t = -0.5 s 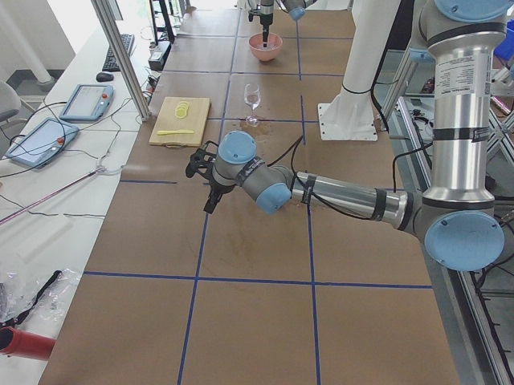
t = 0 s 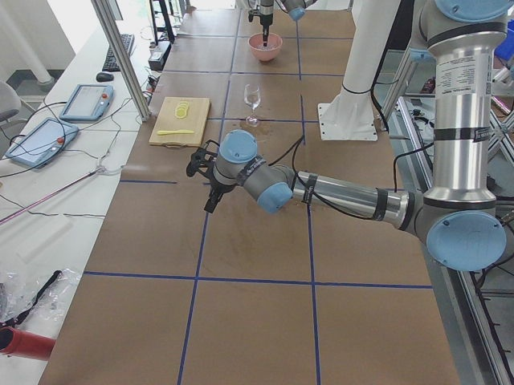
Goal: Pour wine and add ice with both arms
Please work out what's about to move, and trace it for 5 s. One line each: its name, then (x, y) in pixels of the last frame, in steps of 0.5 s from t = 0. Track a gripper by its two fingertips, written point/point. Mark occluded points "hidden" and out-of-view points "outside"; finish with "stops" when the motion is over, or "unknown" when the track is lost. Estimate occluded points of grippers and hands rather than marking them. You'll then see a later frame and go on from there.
robot's left gripper: (210, 208)/(222, 185) (210, 208)/(222, 186) (210, 208)/(222, 186) (210, 209)/(221, 186) (210, 208)/(222, 186) (210, 207)/(222, 185) (210, 206)/(222, 184) (210, 207)/(222, 185) (212, 213)/(223, 190) (215, 219)/(224, 196) (208, 228)/(217, 203)
robot's right gripper: (266, 48)/(266, 46) (264, 44)/(264, 42) (250, 41)/(250, 40) (243, 60)/(244, 59) (241, 73)/(243, 73) (245, 80)/(248, 79) (250, 84)/(252, 83) (246, 81)/(252, 79) (240, 55)/(246, 50) (237, 30)/(240, 23) (238, 12)/(239, 5)

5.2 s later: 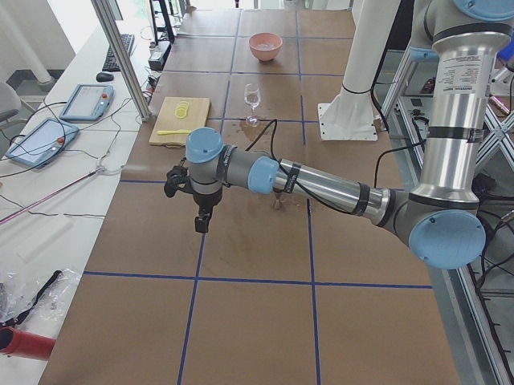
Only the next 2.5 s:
robot's left gripper: (203, 234)/(212, 209) (203, 248)/(213, 221) (207, 251)/(217, 224) (210, 253)/(220, 226) stops

